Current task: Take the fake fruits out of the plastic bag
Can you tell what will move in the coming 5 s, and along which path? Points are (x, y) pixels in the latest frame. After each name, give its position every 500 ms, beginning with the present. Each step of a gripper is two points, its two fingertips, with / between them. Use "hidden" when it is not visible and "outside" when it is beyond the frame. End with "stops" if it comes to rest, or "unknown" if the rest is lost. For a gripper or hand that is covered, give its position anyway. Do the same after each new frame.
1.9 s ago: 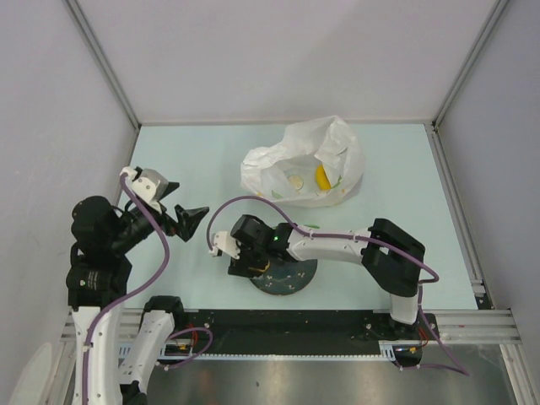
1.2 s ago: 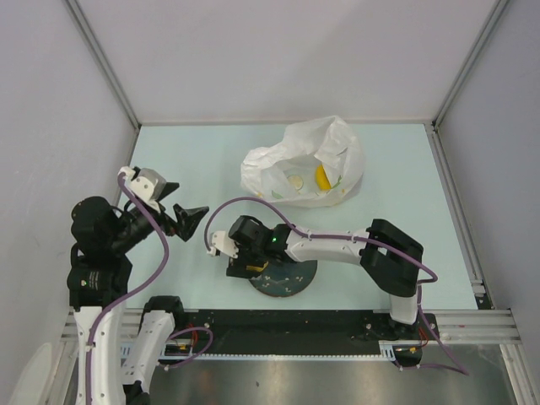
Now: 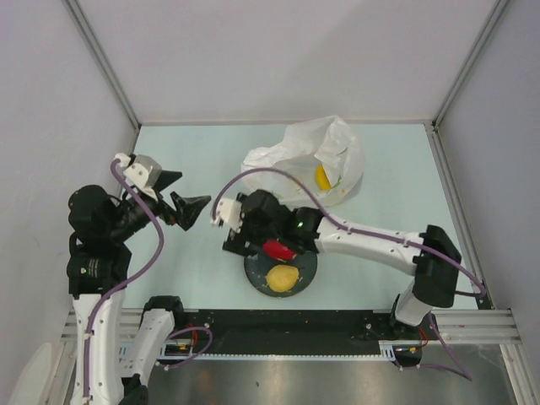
white plastic bag: (305, 164) (305, 164) (304, 170) (307, 183) (308, 177) (310, 176) (312, 171) (315, 158) (297, 144) stops
yellow banana: (323, 178) (323, 178) (323, 178) (324, 180) (325, 183) (326, 182) (323, 178) (319, 168) (289, 175) (259, 248) (257, 273)
robot's left gripper: (183, 173)/(210, 194) (221, 124)/(243, 141) (258, 162)/(273, 176) (272, 186)/(272, 186) (282, 178)/(282, 178) (284, 175)/(284, 175) (285, 169)/(285, 169) (281, 153)/(281, 153) (231, 107)/(254, 118) (176, 129)/(210, 148) (170, 157)/(202, 175)
robot's right gripper: (239, 246)/(247, 215) (293, 161)/(307, 149) (303, 176)/(310, 172) (334, 213)/(342, 208) (321, 183)/(333, 177) (319, 183)/(327, 179) (317, 172)/(322, 168) (318, 171)/(323, 167) (281, 178)/(285, 172) (251, 256)/(254, 249) (247, 272)/(253, 266)

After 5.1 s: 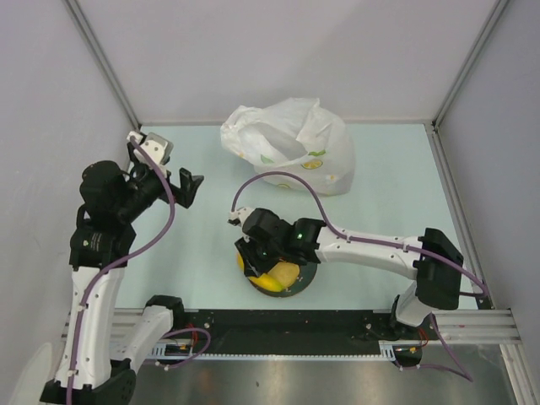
robot's left gripper: (170, 158)/(202, 175) (175, 161)/(206, 178) (178, 163)/(207, 180) (177, 166)/(206, 184) (179, 165)/(208, 183) (181, 166)/(209, 185) (180, 145)/(209, 162) (211, 115)/(238, 133) (241, 123)/(265, 141) (216, 102)/(245, 118) (237, 127)/(261, 141)
robot's right gripper: (248, 271)/(254, 266) (247, 271)/(253, 266) (248, 274)/(255, 269) (250, 276)/(257, 271) (250, 278)/(259, 271) (242, 285)/(264, 266) (232, 249)/(253, 225) (286, 146)/(311, 137) (289, 143)/(304, 140) (278, 142)/(291, 138) (291, 170)/(305, 167)

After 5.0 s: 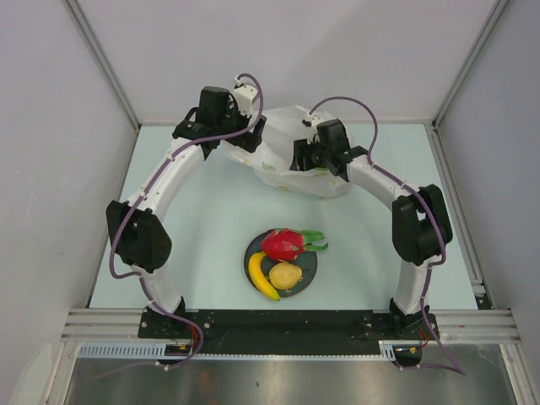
white plastic bag: (292, 151) (298, 144) (278, 109) (289, 171) (291, 155) (289, 158) (286, 163) (289, 166) (285, 156) (280, 162) (282, 163)
bunch of dark red grapes: hidden hidden (302, 117) (299, 168) (298, 156) (296, 158) (293, 156) (292, 148) (307, 159) (311, 218) (325, 243)
robot's left gripper: (237, 127)/(261, 141) (263, 114)/(263, 114) (244, 85)/(244, 85) (263, 184)/(263, 184) (263, 159)/(263, 159) (262, 167)/(262, 167) (261, 170)/(261, 170) (264, 169)/(264, 169) (263, 150)/(263, 150) (236, 126)/(260, 144) (203, 144)/(230, 170)
robot's right gripper: (292, 170)/(305, 167) (325, 156)/(341, 153) (314, 122)/(332, 116) (313, 182)/(331, 173) (296, 146)/(318, 139) (292, 159)/(309, 154) (301, 158)/(301, 158) (301, 145)/(301, 145) (316, 157)/(316, 157) (321, 214)/(321, 214) (329, 240)/(329, 240)

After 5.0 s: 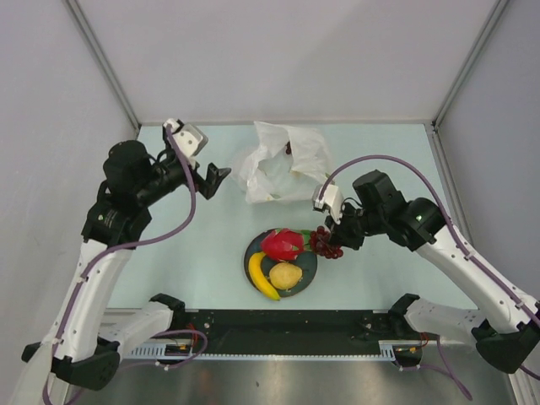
yellow pear: (285, 276) (285, 276) (283, 276) (283, 276) (281, 275) (276, 274) stops
bunch of dark red grapes: (325, 243) (313, 254) (305, 260) (301, 263) (299, 266) (291, 266) (296, 267) (305, 271) (305, 268) (303, 268) (301, 272)
robot's left gripper: (204, 142)/(231, 168) (188, 151)/(216, 172) (182, 147)/(211, 167) (186, 148)/(213, 168) (190, 148)/(216, 168) (192, 150)/(217, 170) (195, 151)/(220, 170) stops
robot's right gripper: (329, 240)/(329, 240) (320, 249)/(320, 249) (308, 257)/(308, 257) (303, 258)/(303, 258) (299, 258)/(299, 258) (283, 260)/(284, 260) (286, 260)/(286, 260) (298, 267)/(298, 267) (298, 263)/(298, 263) (297, 263)/(297, 263) (291, 271)/(296, 258)

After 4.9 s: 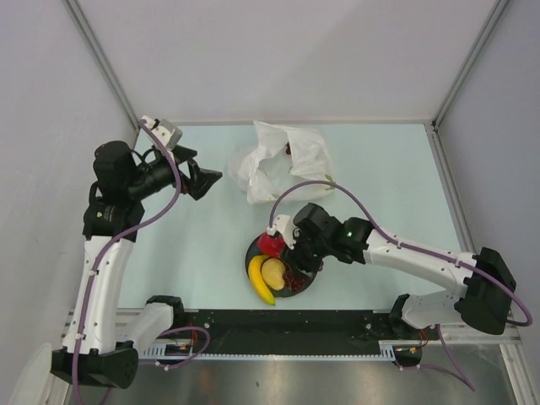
white plastic bag: (282, 163) (282, 163) (282, 163) (285, 164) (289, 160) (298, 162) (290, 170) (285, 164) (319, 174) (333, 176) (336, 154)
robot's left gripper: (197, 153)/(221, 172) (197, 159)/(221, 176) (226, 161)/(247, 175) (246, 167)/(268, 178) (258, 172)/(258, 172) (280, 164)/(280, 164) (266, 182)/(266, 182) (261, 177)/(261, 177) (270, 157)/(270, 157) (286, 167)/(286, 167) (293, 117)/(293, 117)
robot's right gripper: (293, 273)/(297, 261) (300, 206)/(310, 197) (305, 154)/(314, 149) (282, 178)/(289, 176) (306, 161)/(317, 158) (305, 148)/(315, 144) (291, 157)/(300, 154) (286, 148)/(297, 144) (350, 154)/(362, 152) (337, 190)/(348, 186) (365, 153)/(376, 151)

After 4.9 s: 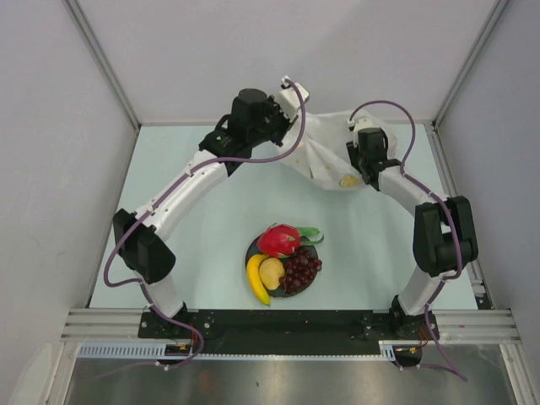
white plastic bag: (335, 150) (339, 177) (347, 168) (346, 162) (342, 158) (340, 156) (342, 163) (340, 163) (340, 164) (342, 164) (320, 150)
robot's left gripper: (293, 122)/(293, 122) (288, 180)/(288, 180) (301, 174)/(301, 174) (309, 175)/(309, 175) (309, 176)/(309, 176) (307, 179)/(307, 179) (302, 192)/(302, 192) (301, 194)/(301, 194) (300, 193)/(300, 193) (299, 193)/(299, 193) (288, 152)/(288, 152)
robot's right gripper: (359, 163)/(370, 160) (359, 186)/(369, 184) (356, 181)/(371, 177) (343, 169)/(362, 166) (335, 157)/(354, 152) (337, 155)/(344, 152) (338, 158)/(341, 157) (339, 154)/(342, 153) (336, 163)/(343, 160) (340, 158)/(340, 158) (324, 165)/(324, 165)

